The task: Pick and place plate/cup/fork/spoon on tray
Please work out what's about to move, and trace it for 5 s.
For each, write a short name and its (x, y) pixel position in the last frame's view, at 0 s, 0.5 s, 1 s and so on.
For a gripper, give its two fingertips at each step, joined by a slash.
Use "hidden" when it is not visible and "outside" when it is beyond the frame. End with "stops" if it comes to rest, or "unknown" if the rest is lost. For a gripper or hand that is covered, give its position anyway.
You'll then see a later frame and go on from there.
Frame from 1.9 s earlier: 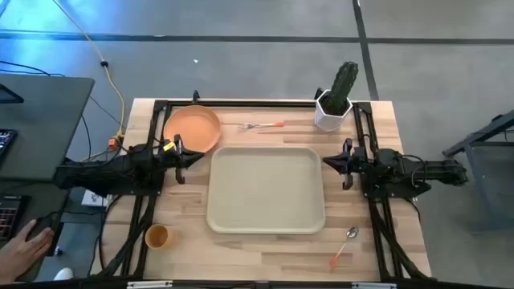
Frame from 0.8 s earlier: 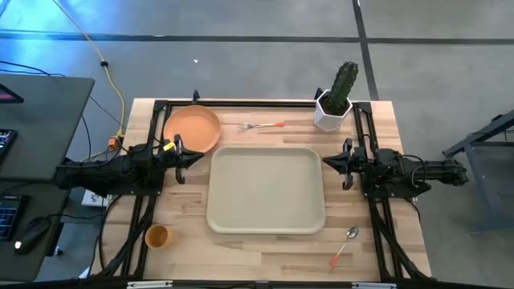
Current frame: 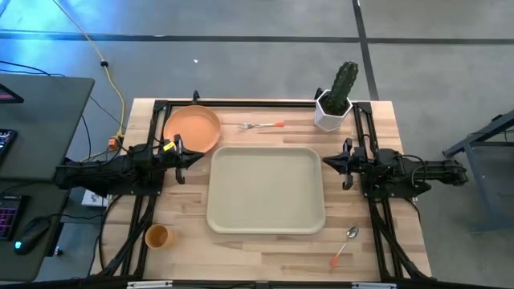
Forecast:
robot's left gripper: (204, 155)/(204, 155) (204, 154)/(204, 154) (203, 153)/(204, 153) (185, 124)/(186, 124) (191, 127)/(191, 127) (208, 141)/(208, 143) (228, 115)/(232, 119) (205, 102)/(211, 105) (177, 110)/(183, 112) (174, 112)/(180, 115) (183, 110)/(189, 113)
robot's right gripper: (323, 160)/(323, 160) (323, 160)/(323, 160) (324, 153)/(324, 153) (338, 129)/(338, 129) (341, 129)/(341, 129) (327, 137)/(327, 137) (310, 136)/(313, 136) (307, 128)/(312, 127) (303, 129)/(309, 128) stops

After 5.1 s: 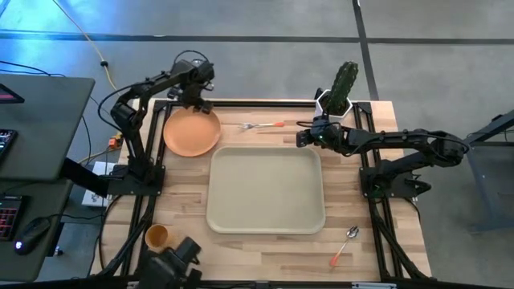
orange plate: (192, 131) (192, 131) (192, 131) (192, 129) (197, 116) (221, 134) (248, 160) (271, 181) stops
robot's left gripper: (190, 109)/(196, 112) (218, 128)/(222, 131) (217, 132)/(221, 135) (217, 133)/(218, 134) (217, 127)/(217, 127) (228, 150)/(228, 150) (254, 199)/(254, 199) (259, 205)/(259, 207) (261, 182)/(263, 194) (233, 146)/(238, 156) (231, 123)/(236, 133)
robot's right gripper: (301, 131)/(306, 131) (298, 139)/(303, 138) (297, 142)/(302, 142) (296, 146)/(301, 145) (287, 152)/(291, 151) (286, 151)/(289, 150) (310, 164)/(313, 162) (315, 195)/(319, 193) (316, 186)/(320, 182) (284, 142)/(287, 138) (266, 128)/(268, 123)

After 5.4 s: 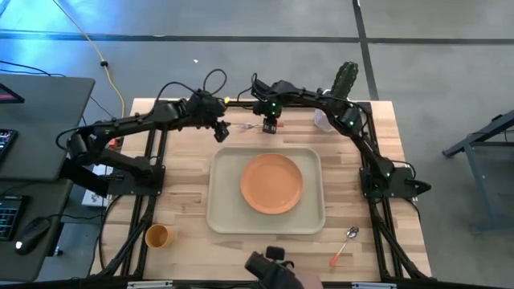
fork with orange handle: (261, 125) (262, 121) (263, 117) (263, 113) (263, 112) (263, 112) (264, 112) (268, 102) (266, 104) (260, 119) (261, 134)
robot's left gripper: (224, 115)/(230, 123) (221, 111)/(227, 119) (219, 106)/(226, 113) (218, 102)/(225, 107) (216, 100)/(223, 105) (216, 100)/(224, 104) (217, 98)/(224, 103) (216, 99)/(224, 102) (219, 103)/(227, 105) (229, 118)/(237, 119) (214, 130)/(222, 131)
robot's right gripper: (267, 126)/(268, 121) (270, 129)/(270, 124) (279, 124)/(279, 123) (271, 121)/(271, 121) (266, 109)/(266, 109) (268, 111)/(268, 110) (269, 114)/(270, 112) (269, 108)/(269, 107) (275, 100)/(275, 100) (258, 114)/(258, 114) (264, 145)/(264, 145)

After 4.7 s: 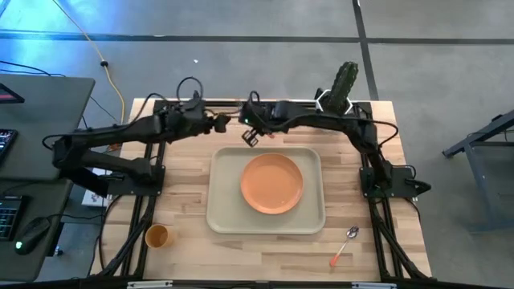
fork with orange handle: (257, 124) (263, 140) (277, 166) (276, 178) (274, 187) (272, 185) (272, 186) (274, 184) (275, 185) (278, 185) (273, 152)
robot's left gripper: (221, 117)/(229, 117) (221, 136)/(228, 136) (245, 134)/(251, 136) (243, 137)/(250, 140) (239, 134)/(247, 137) (237, 136)/(245, 138) (236, 134)/(243, 136) (231, 136)/(239, 139) (226, 127)/(235, 130) (226, 124)/(234, 126) (238, 109)/(244, 110)
robot's right gripper: (260, 125)/(260, 125) (268, 149)/(268, 149) (267, 161)/(267, 160) (277, 160)/(277, 160) (265, 185)/(267, 179) (267, 180)/(267, 180) (265, 174)/(266, 174) (264, 187)/(267, 180) (269, 189)/(271, 183) (271, 184)/(271, 183) (273, 150)/(273, 150)

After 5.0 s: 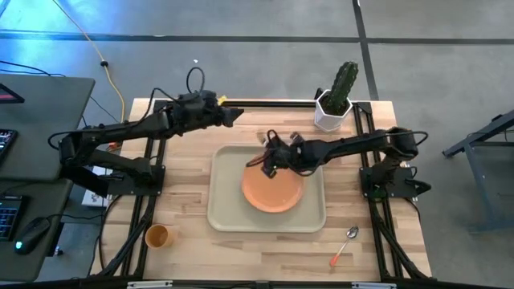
fork with orange handle: (273, 152) (274, 131) (267, 125) (268, 121) (262, 116) (239, 151) (226, 189) stops
robot's left gripper: (238, 109)/(244, 110) (248, 102)/(252, 109) (258, 105)/(263, 115) (258, 104)/(258, 104) (257, 102)/(257, 102) (232, 144)/(232, 144) (229, 164)/(229, 164) (228, 163)/(229, 165) (231, 162)/(234, 166) (232, 174)/(235, 178) (238, 172)/(240, 176)
robot's right gripper: (273, 150)/(273, 150) (274, 129)/(274, 129) (267, 125)/(267, 125) (268, 122)/(268, 122) (265, 123)/(266, 123) (285, 144)/(291, 139) (307, 185)/(312, 183) (331, 204)/(335, 203) (350, 224)/(356, 218) (351, 236)/(355, 231) (353, 236)/(353, 236)

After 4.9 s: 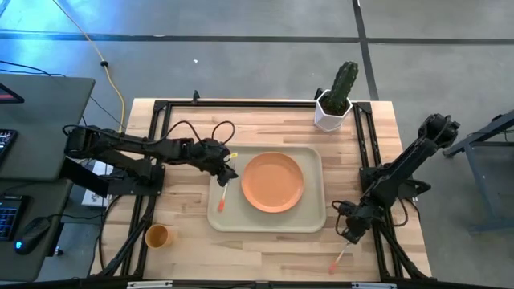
spoon with orange handle: (343, 252) (331, 229) (302, 197) (279, 188) (270, 185) (267, 184) (265, 182) (262, 177) (246, 169) (235, 174) (233, 189)
robot's left gripper: (235, 173)/(238, 176) (249, 165)/(250, 170) (268, 173)/(269, 177) (278, 177)/(279, 182) (274, 183)/(275, 186) (274, 180)/(274, 181) (273, 174)/(274, 177) (272, 172)/(272, 172) (257, 162)/(257, 162) (238, 167)/(238, 167) (237, 179)/(237, 179)
robot's right gripper: (354, 237)/(354, 236) (347, 218)/(347, 218) (317, 186)/(317, 186) (291, 177)/(291, 177) (284, 171)/(284, 171) (282, 170)/(282, 170) (280, 168)/(280, 168) (279, 166)/(279, 166) (282, 152)/(285, 148) stops

